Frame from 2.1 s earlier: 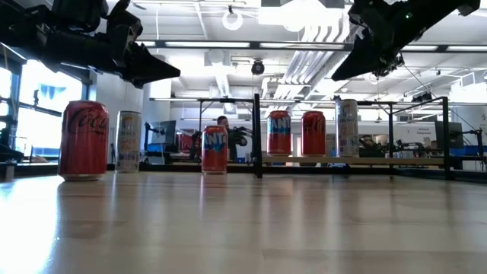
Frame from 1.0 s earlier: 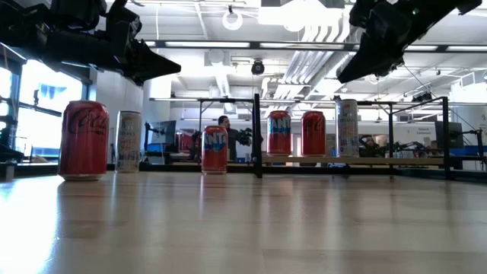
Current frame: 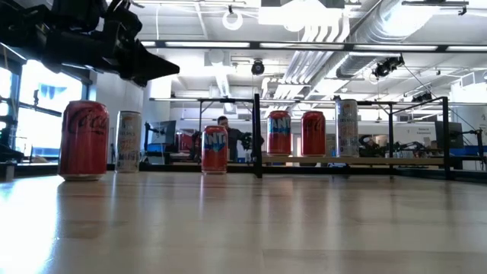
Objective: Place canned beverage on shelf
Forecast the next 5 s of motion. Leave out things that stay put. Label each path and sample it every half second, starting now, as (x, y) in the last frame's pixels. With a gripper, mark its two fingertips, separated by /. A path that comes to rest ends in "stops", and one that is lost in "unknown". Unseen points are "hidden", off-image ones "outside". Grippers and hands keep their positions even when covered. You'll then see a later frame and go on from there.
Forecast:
robot's left gripper: (180, 69)/(180, 69) (178, 74)/(178, 74) (177, 73)/(177, 73) (177, 73)/(177, 73) (177, 73)/(177, 73) (176, 75)/(176, 75) (175, 78)/(175, 78) (176, 76)/(176, 76) (176, 75)/(176, 75) (179, 65)/(179, 65) (174, 69)/(174, 69)
robot's right gripper: outside outside outside outside outside outside outside outside outside (389, 17)/(388, 30) (361, 53)/(359, 58)

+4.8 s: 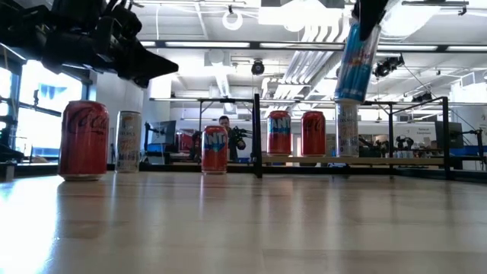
blue Red Bull can: (358, 63) (356, 80) (372, 106) (377, 123) (378, 128) stops
robot's left gripper: (178, 67)/(178, 67) (172, 72)/(172, 72) (172, 75)/(172, 75) (171, 77)/(171, 77) (171, 77)/(171, 77) (171, 76)/(171, 76) (171, 76)/(171, 76) (171, 76)/(171, 76) (171, 77)/(171, 77) stops
robot's right gripper: (364, 42)/(362, 49) (363, 62)/(360, 66) (381, 90)/(376, 90) (384, 110)/(379, 110) (377, 113)/(375, 112) (381, 117)/(380, 114) (381, 98)/(384, 96) (385, 105)/(386, 105) (383, 128)/(383, 128) (384, 126)/(384, 126) (379, 122)/(379, 122)

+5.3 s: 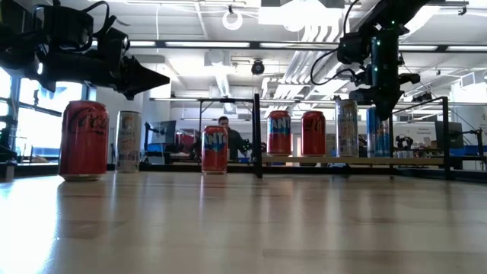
robot's left gripper: (170, 80)/(170, 80) (172, 75)/(172, 75) (177, 73)/(177, 73) (183, 78)/(183, 78) (199, 90)/(199, 90) (213, 101)/(214, 100) (214, 103)/(221, 98) (216, 122)/(229, 120) (210, 127)/(223, 126) (212, 132)/(224, 131) (210, 130)/(220, 129)
robot's right gripper: (384, 120)/(384, 120) (377, 105)/(377, 105) (343, 99)/(343, 99) (322, 80)/(322, 80) (316, 71)/(316, 71) (312, 66)/(312, 66) stops

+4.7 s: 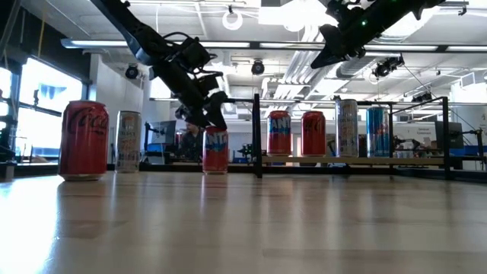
orange Fanta can: (215, 150) (212, 137) (209, 124) (241, 94) (269, 89) (282, 108) (284, 123) (283, 126) stops
robot's left gripper: (212, 133)/(223, 132) (207, 123)/(217, 121) (212, 97)/(222, 91) (234, 68)/(247, 57) (258, 65)/(272, 53) (280, 85)/(295, 78) (274, 106)/(288, 102) (276, 105)/(292, 100) (275, 106)/(291, 101) (276, 91)/(293, 86) (262, 60)/(275, 50)
robot's right gripper: (312, 67)/(312, 67) (312, 67)/(312, 67) (313, 70)/(313, 70) (313, 64)/(313, 64) (321, 63)/(321, 63) (334, 51)/(334, 51) (335, 53)/(335, 53) (335, 54)/(335, 54) (335, 54)/(335, 54) (337, 57)/(337, 57) (330, 74)/(330, 74)

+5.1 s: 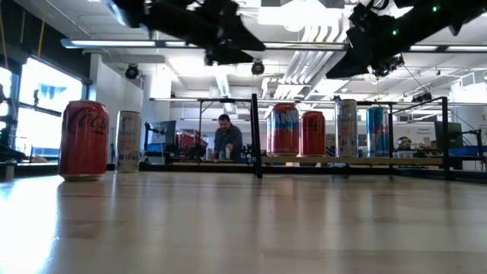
red Coca-Cola can: (84, 141) (84, 141) (84, 141) (84, 141) (84, 141) (84, 141) (84, 141) (84, 141) (84, 141) (84, 141) (101, 141)
robot's left gripper: (254, 59)/(265, 49) (222, 61)/(222, 48) (213, 68)/(210, 59) (210, 76)/(209, 72) (193, 64)/(193, 64) (167, 70)/(167, 70) (107, 86)/(107, 85) (94, 77)/(97, 70) (72, 98)/(84, 88) (76, 112)/(87, 106) (99, 113)/(99, 106)
robot's right gripper: (327, 76)/(327, 76) (307, 92)/(307, 92) (303, 110)/(303, 110) (297, 106)/(297, 106) (291, 96)/(291, 96) (277, 77)/(277, 77) (256, 69)/(256, 69) (254, 70)/(254, 70) (254, 67)/(254, 67) (253, 63)/(253, 63) (255, 68)/(255, 68)

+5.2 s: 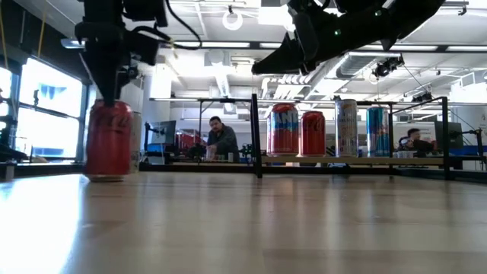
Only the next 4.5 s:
red Coca-Cola can: (108, 141) (169, 142) (206, 142) (211, 141) (213, 141) (213, 140) (215, 141) (216, 141) (220, 141) (225, 142)
robot's left gripper: (115, 112)/(111, 105) (173, 115)/(167, 108) (209, 112)/(203, 104) (217, 111)/(210, 103) (216, 112)/(209, 103) (217, 111)/(209, 99) (223, 100)/(216, 84) (180, 96)/(174, 86) (189, 104)/(189, 103) (207, 110)/(207, 110)
robot's right gripper: (255, 69)/(255, 69) (256, 70)/(256, 70) (257, 69)/(257, 69) (258, 72)/(258, 72) (258, 72)/(258, 72) (258, 72)/(258, 72) (259, 72)/(259, 72) (260, 76)/(260, 76) (259, 83)/(259, 83) (258, 87)/(258, 87)

